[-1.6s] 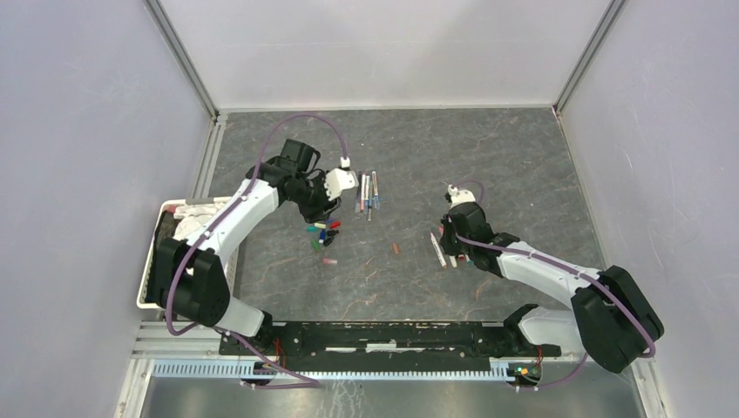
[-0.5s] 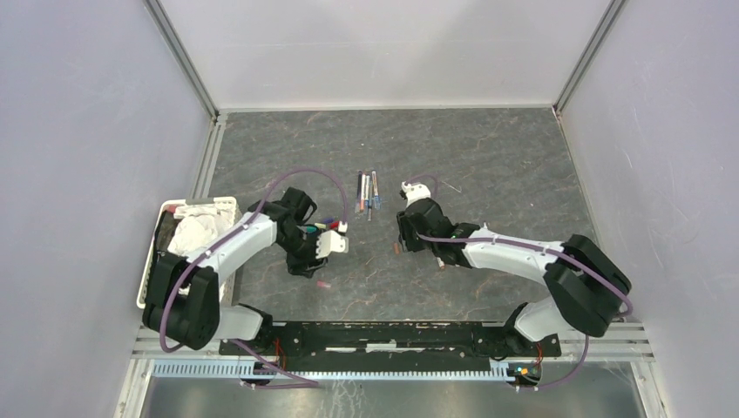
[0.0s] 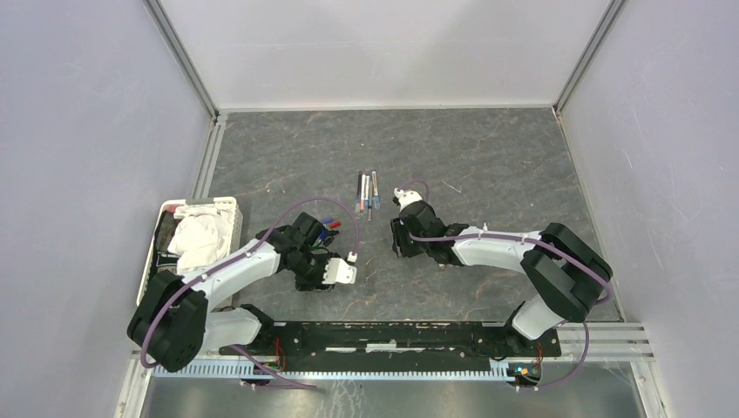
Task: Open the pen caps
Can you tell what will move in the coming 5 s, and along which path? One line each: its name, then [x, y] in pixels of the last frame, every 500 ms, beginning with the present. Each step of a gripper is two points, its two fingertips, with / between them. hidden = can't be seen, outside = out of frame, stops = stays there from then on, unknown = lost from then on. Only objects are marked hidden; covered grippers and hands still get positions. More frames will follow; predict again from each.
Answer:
pink pen cap: hidden hidden hidden [339, 256] [327, 257] [325, 253] stops
white marker with light blue end: [375, 189] [375, 189] [375, 189] [375, 189] [375, 189] [375, 189] [378, 190] [382, 191] [370, 186] [341, 177] [334, 178]
light blue pen cap: [376, 202] [376, 202] [376, 202] hidden hidden hidden [379, 202] [384, 202] [372, 201] [341, 199] [334, 199]
robot's left gripper: [323, 274]/[320, 290] [330, 262]/[329, 275] [330, 240]/[332, 249] [318, 218]/[322, 226] [308, 221]/[313, 229] [297, 192]/[304, 202] [298, 195]/[305, 205] [298, 195]/[306, 207] [304, 188]/[318, 206] [323, 188]/[333, 207] [336, 195]/[340, 206]
robot's right gripper: [395, 247]/[403, 244] [395, 249]/[399, 247] [380, 247]/[381, 247] [347, 253]/[347, 253] [338, 247]/[347, 244] [370, 195]/[381, 193] [374, 186]/[382, 184] [382, 185]/[386, 184] [386, 181]/[386, 181] [341, 174]/[341, 174] [331, 179]/[331, 179]

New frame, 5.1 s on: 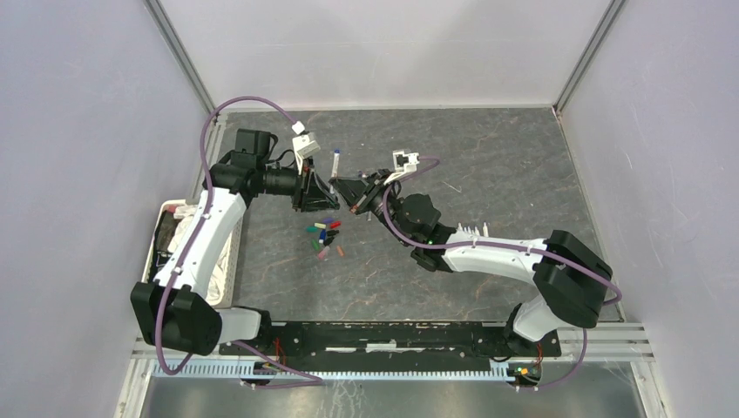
white marker with light blue end: [334, 179] [331, 189] [324, 225] hidden hidden [337, 237] [339, 236] [358, 242] stops
robot's left gripper: [338, 200]/[339, 205] [330, 205]/[330, 205] [320, 233]/[320, 233] [320, 235]/[320, 235] [322, 233]/[320, 240] [329, 215]/[326, 237] [337, 234]/[334, 247] [335, 241]/[335, 243] stops
robot's right gripper: [333, 178]/[333, 178] [343, 181]/[353, 178] [351, 201]/[360, 198] [334, 243]/[340, 241] [332, 251]/[333, 251] [356, 258]/[356, 258] [353, 255]/[353, 255] [347, 251]/[350, 246] [339, 248]/[339, 248] [348, 254]/[349, 252] [346, 253]/[347, 252]

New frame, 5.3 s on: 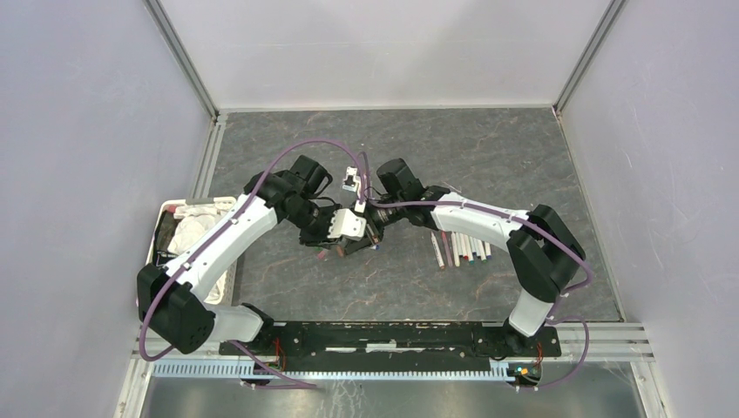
white marker with light blue end: [357, 242] [356, 244] [354, 245] [354, 245] [357, 244] [358, 244] [360, 233] [365, 232] [376, 238] [376, 241] [364, 242]
light blue pen cap: hidden hidden hidden hidden hidden hidden [344, 224] [349, 226] [362, 232] [362, 236] [350, 238]
robot's left gripper: [334, 237]/[332, 247] [337, 240]/[337, 241] [333, 244]/[333, 245] [334, 239]/[332, 248] [332, 239]/[331, 245] [333, 244]/[333, 247] [334, 228]/[334, 230] [318, 221]/[317, 222] [295, 207]/[292, 220] [315, 192]/[317, 226] [330, 207]/[330, 241]
robot's right gripper: [345, 252]/[345, 251] [347, 251]/[348, 250] [341, 246]/[342, 244] [339, 248]/[339, 248] [343, 246]/[343, 246] [344, 249]/[344, 248] [350, 233]/[351, 232] [372, 240]/[373, 240] [396, 260]/[397, 260] [375, 242]/[375, 241] [363, 246]/[364, 245]

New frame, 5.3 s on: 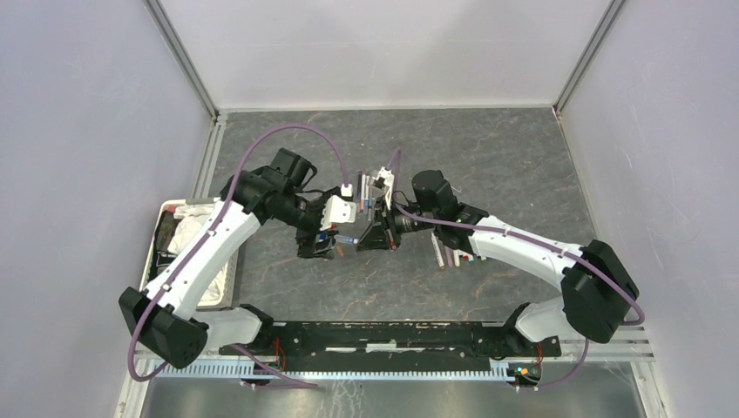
white marker with light blue end: [358, 242] [360, 244] [361, 245] [361, 244] [360, 244] [361, 243] [361, 243] [360, 244] [352, 240] [332, 228] [345, 245]
robot's left gripper: [339, 224]/[334, 256] [344, 232]/[341, 251] [346, 237]/[344, 249] [345, 241]/[344, 250] [343, 244]/[343, 246] [342, 243]/[342, 245] [340, 243]/[340, 245] [338, 244]/[338, 245] [339, 233]/[338, 235] [306, 220]/[306, 222] [327, 240]/[326, 242]
robot's right gripper: [357, 247]/[357, 246] [354, 248]/[354, 247] [350, 249]/[350, 249] [349, 249]/[350, 248] [346, 254]/[348, 247] [353, 246]/[355, 241] [347, 248]/[349, 245] [344, 250]/[345, 250] [351, 243]/[351, 242] [395, 286]/[396, 285] [363, 253]/[368, 244]

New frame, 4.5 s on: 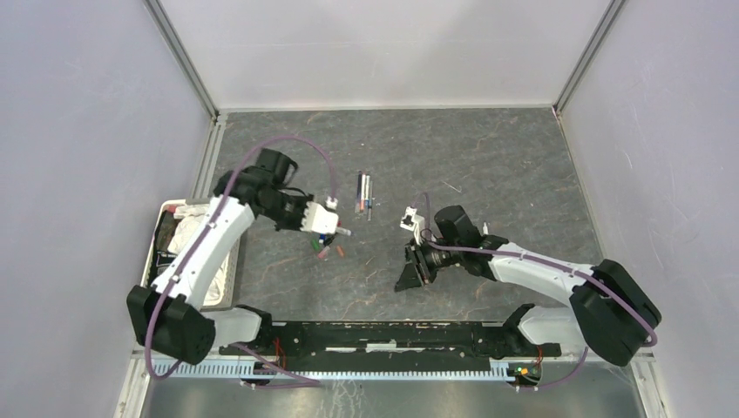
white marker with light blue end: [330, 227] [346, 246] [352, 251] [352, 252] [351, 252] [373, 268] [412, 283] [419, 260] [430, 252] [440, 245] [441, 246]
robot's left gripper: [311, 223]/[310, 225] [328, 241]/[327, 243] [332, 244]/[331, 246] [334, 239]/[330, 252] [333, 245]/[332, 248] [341, 236]/[340, 238] [290, 228]/[289, 230] [328, 217]/[329, 219] [343, 234]/[344, 238] [339, 226]/[341, 237] [336, 167]/[347, 190]
robot's right gripper: [394, 288]/[397, 285] [361, 253]/[366, 245] [337, 255]/[339, 252] [335, 255]/[335, 255] [335, 255]/[335, 255] [350, 249]/[350, 249] [400, 298]/[400, 298] [414, 248]/[414, 248] [433, 238]/[434, 237] stops

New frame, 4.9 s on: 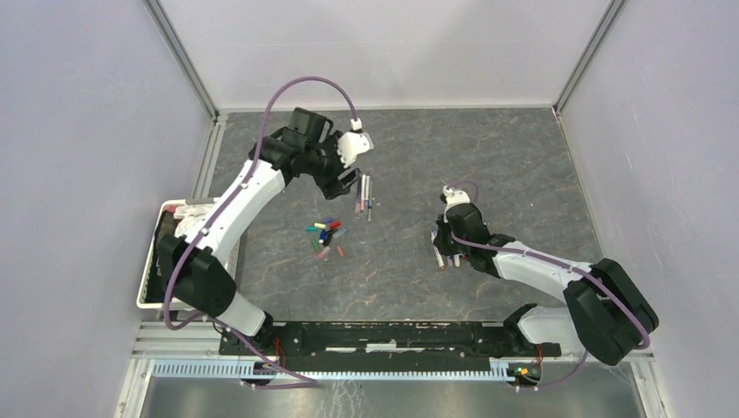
white marker with blue cap: [367, 192] [367, 192] [367, 192] [367, 192] [367, 192] [367, 192] [368, 193] [371, 193] [373, 193] [370, 186] [362, 173]
thin dark pen: [369, 203] [369, 203] [369, 203] [369, 203] [369, 203] [369, 203] [372, 203] [377, 204] [383, 204] stops
robot's left gripper: [339, 168]/[349, 192] [328, 182]/[339, 204] [325, 183]/[337, 206] [318, 180]/[332, 201] [297, 168]/[317, 191] [296, 174]/[316, 196] [294, 175]/[315, 197] [294, 175]/[315, 197] [294, 174]/[315, 197] [297, 176]/[318, 198] [319, 181]/[336, 199]
robot's right gripper: [438, 241]/[438, 241] [438, 232]/[438, 232] [437, 234]/[445, 233] [434, 231]/[442, 229] [381, 197]/[392, 193] [364, 187]/[365, 187] [370, 187]/[370, 187] [371, 192]/[376, 191] [372, 192]/[372, 191] [370, 187]/[371, 187] [364, 168]/[364, 168]

